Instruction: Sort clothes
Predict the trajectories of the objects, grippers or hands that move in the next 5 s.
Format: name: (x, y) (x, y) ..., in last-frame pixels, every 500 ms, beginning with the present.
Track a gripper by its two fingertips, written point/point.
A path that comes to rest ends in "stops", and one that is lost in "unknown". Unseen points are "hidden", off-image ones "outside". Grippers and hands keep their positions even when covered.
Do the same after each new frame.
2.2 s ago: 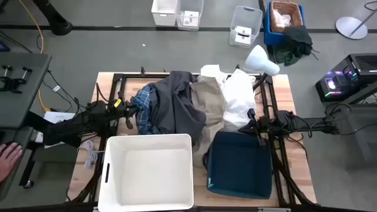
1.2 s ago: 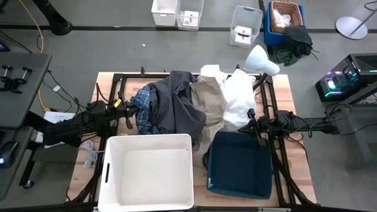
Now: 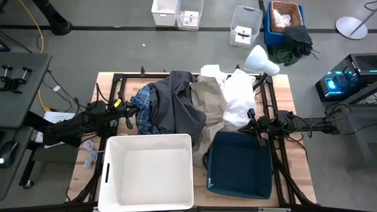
white shirt: (232, 97) (232, 97) (232, 97) (232, 97) (232, 97) (232, 97) (232, 96) (232, 95) (244, 91) (257, 144) (246, 161)
dark teal bin: (239, 165) (239, 165) (239, 165) (239, 165) (239, 165) (240, 166) (242, 169) (245, 173) stops
robot's right gripper: (238, 131)/(238, 131) (238, 131)/(238, 131) (241, 120)/(241, 120) (243, 107)/(243, 107) (236, 111)/(237, 110) (231, 126)/(236, 120) (232, 122)/(233, 122) (238, 108)/(238, 108) (256, 77)/(256, 77) (276, 130)/(276, 130) (270, 173)/(270, 173)

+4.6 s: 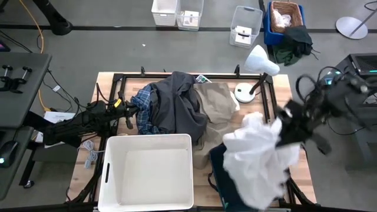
white shirt: (259, 158) (242, 161) (243, 162) (244, 163) (244, 164) (243, 163) (240, 161) (240, 163) (242, 166) stops
dark teal bin: (246, 174) (246, 174) (246, 174) (246, 174) (246, 174) (245, 172) (238, 168) (235, 169) stops
robot's right gripper: (276, 148)/(276, 148) (268, 182)/(268, 182) (254, 181)/(254, 181) (247, 168)/(251, 160) (239, 136)/(242, 128) (236, 141)/(238, 136) (239, 131)/(239, 130) (248, 144)/(249, 142) (235, 140)/(238, 133) (224, 136)/(226, 129) (224, 134)/(224, 134)

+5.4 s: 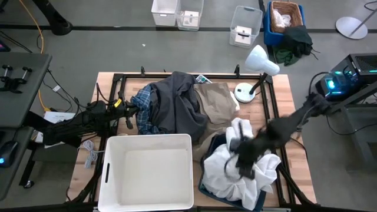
white shirt: (240, 167) (240, 168) (240, 168) (240, 168) (240, 167) (238, 165) (235, 168) (235, 172) (240, 171) (249, 165) (231, 166)
dark teal bin: (236, 171) (236, 171) (236, 171) (236, 171) (236, 171) (236, 172) (236, 173) (236, 174) (240, 173) (250, 168) (231, 169)
robot's right gripper: (237, 167)/(237, 167) (240, 176)/(241, 175) (240, 167)/(245, 159) (235, 128)/(243, 125) (230, 135)/(238, 133) (236, 131)/(236, 131) (227, 168)/(227, 168) (247, 204)/(247, 204) (242, 186)/(242, 185) (262, 168)/(262, 167) (240, 174)/(241, 170)

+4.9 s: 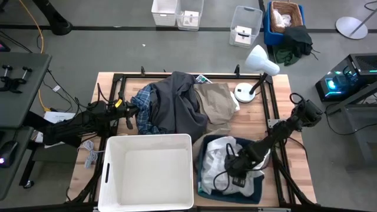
robot's right gripper: (238, 175)/(239, 172) (248, 174)/(249, 166) (267, 146)/(274, 144) (265, 142)/(272, 143) (258, 133)/(264, 133) (254, 141)/(260, 141) (256, 140)/(256, 140) (249, 139)/(249, 139) (226, 170)/(226, 170) (232, 183)/(232, 183) (230, 182)/(232, 180)

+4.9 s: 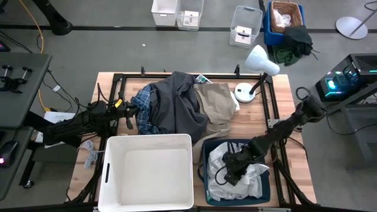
beige garment: (213, 117) (213, 117) (213, 117) (212, 118) (213, 111) (219, 116) (229, 154) (229, 163) (235, 164) (230, 171) (226, 174)
robot's right gripper: (232, 181)/(233, 179) (215, 159)/(218, 154) (212, 115)/(216, 110) (213, 122)/(214, 120) (218, 104)/(218, 104) (258, 82)/(258, 82) (254, 127)/(254, 127) (256, 134)/(256, 134) (275, 142)/(275, 142) (269, 163)/(269, 163) (233, 170)/(233, 170)

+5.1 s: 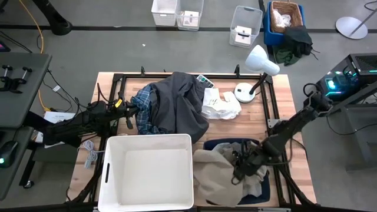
white shirt: (236, 171) (238, 173) (238, 173) (238, 173) (238, 173) (238, 173) (238, 173) (238, 173) (238, 173) (240, 178) (240, 178)
beige garment: (226, 174) (227, 176) (228, 176) (229, 176) (229, 175) (229, 175) (232, 175) (238, 174) (237, 173) (239, 178) (238, 178)
dark teal bin: (236, 172) (239, 174) (239, 174) (239, 174) (239, 174) (239, 174) (239, 174) (239, 174) (239, 174) (241, 179) (241, 179)
robot's right gripper: (235, 167)/(235, 167) (239, 175)/(242, 172) (255, 173)/(257, 167) (221, 157)/(223, 150) (209, 160)/(209, 153) (209, 163)/(209, 157) (231, 146)/(231, 146) (267, 161)/(267, 161) (237, 163)/(237, 163) (238, 173)/(238, 173) (240, 171)/(243, 167)

